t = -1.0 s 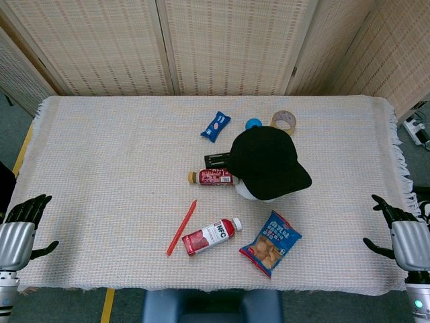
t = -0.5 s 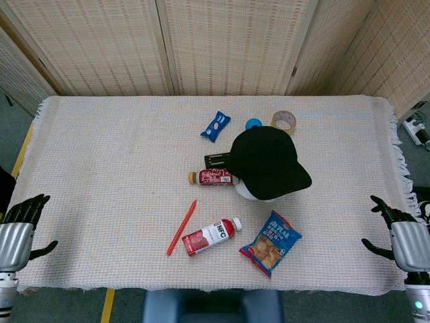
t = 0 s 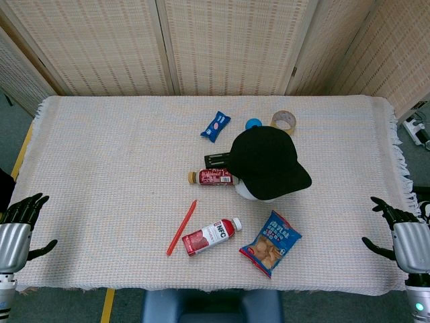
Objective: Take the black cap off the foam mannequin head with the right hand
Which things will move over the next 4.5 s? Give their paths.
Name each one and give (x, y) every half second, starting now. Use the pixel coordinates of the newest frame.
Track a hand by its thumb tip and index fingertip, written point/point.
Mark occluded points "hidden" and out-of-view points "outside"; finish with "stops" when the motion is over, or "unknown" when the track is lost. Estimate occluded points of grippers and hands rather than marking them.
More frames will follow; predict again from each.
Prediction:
black baseball cap: (267, 162) (267, 162) (267, 162) (265, 161) (267, 157) (293, 136) (328, 132) (328, 158) (310, 161) (309, 166)
left robot hand: (56, 240)/(48, 196) (57, 240)/(49, 197) (55, 242)/(47, 199) (54, 244)/(46, 201) (52, 245)/(46, 205) (56, 244)/(50, 203) (60, 243)/(55, 202) stops
right robot hand: (363, 238)/(371, 197) (342, 216)/(346, 181) (304, 192)/(300, 166) (282, 194)/(284, 171) (286, 185)/(288, 162) (308, 168)/(316, 144) (339, 162)/(349, 138) (339, 183)/(341, 162) (317, 187)/(317, 163) (324, 205)/(326, 166)

